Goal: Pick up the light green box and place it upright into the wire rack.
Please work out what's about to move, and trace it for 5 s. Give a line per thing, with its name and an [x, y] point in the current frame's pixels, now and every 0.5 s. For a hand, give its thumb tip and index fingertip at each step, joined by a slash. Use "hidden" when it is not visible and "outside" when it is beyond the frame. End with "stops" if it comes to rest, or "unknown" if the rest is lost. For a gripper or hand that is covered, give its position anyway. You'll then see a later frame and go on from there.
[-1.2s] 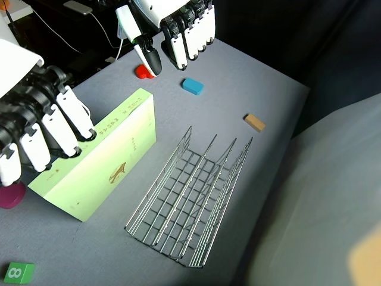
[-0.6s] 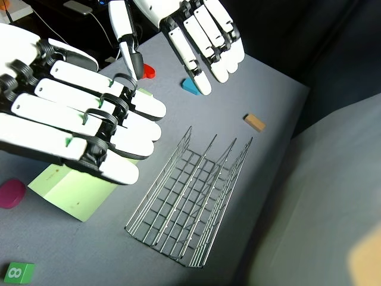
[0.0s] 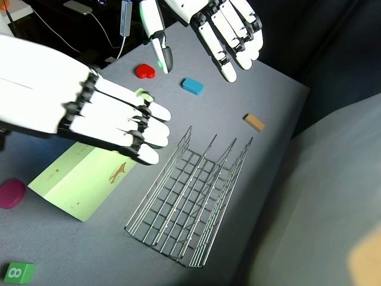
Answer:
light green box: [101, 153] [101, 153] [101, 153] [103, 154] [97, 153] [106, 139] [138, 133] [158, 137] [161, 144] [165, 152] [168, 161]
left robot hand: [100, 98]/[170, 116] [102, 112]/[174, 127] [101, 120]/[165, 137] [106, 129]/[137, 142] [100, 125]/[120, 134] [104, 101]/[126, 112] [136, 87]/[163, 98] [159, 92]/[188, 102] [164, 103]/[191, 113] [168, 116]/[193, 125] [172, 130]/[194, 139]
right robot hand: [167, 73]/[232, 81] [177, 64]/[240, 73] [178, 57]/[238, 65] [173, 57]/[231, 67] stops

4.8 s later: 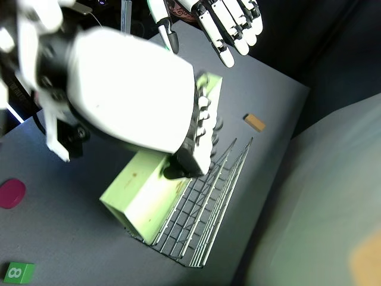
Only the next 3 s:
light green box: [167, 159] [170, 165] [169, 170] [168, 174] stops
left robot hand: [171, 126]/[193, 135] [173, 138]/[195, 146] [172, 145]/[193, 153] [171, 152]/[191, 161] [170, 153]/[197, 162] [160, 143]/[218, 153] [143, 116]/[214, 120]
right robot hand: [175, 54]/[231, 67] [172, 57]/[228, 68] [170, 57]/[226, 68] [169, 57]/[224, 68] [164, 57]/[220, 69] [153, 59]/[209, 73] [146, 63]/[201, 80]

